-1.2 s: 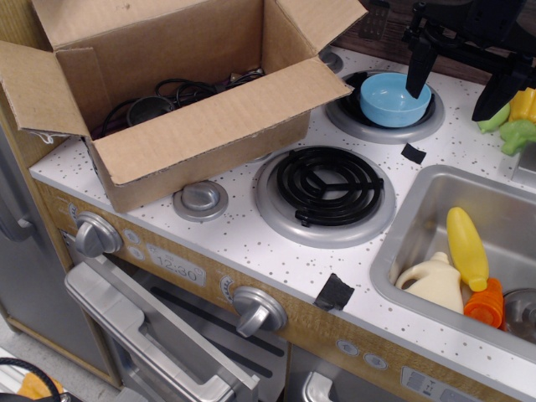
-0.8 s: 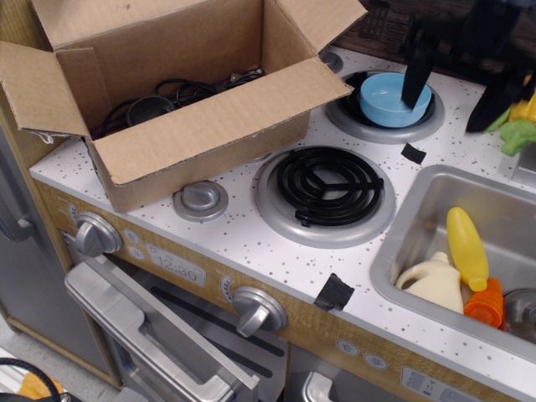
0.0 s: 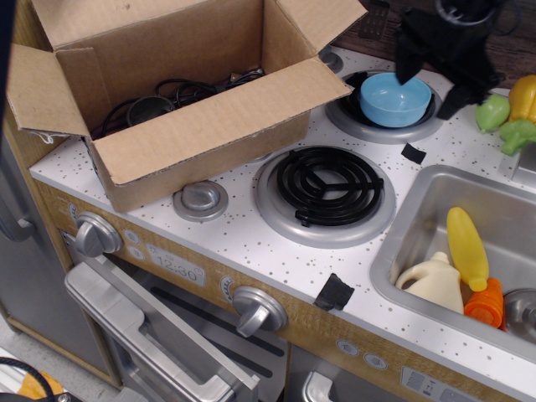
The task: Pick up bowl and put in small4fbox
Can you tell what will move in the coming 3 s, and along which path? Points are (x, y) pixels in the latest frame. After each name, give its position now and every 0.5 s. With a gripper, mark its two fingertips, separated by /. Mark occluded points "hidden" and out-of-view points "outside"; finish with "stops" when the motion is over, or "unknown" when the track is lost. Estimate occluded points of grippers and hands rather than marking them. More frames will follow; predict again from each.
light blue bowl: (395, 100) (395, 99) (393, 98) (406, 107) (430, 122) (429, 78) (428, 52)
black robot gripper: (401, 83)/(442, 118) (391, 91)/(424, 120) (395, 104)/(414, 125) (419, 119)/(432, 135) (456, 136)/(467, 148) (458, 93)/(468, 109) (460, 68)/(469, 85)

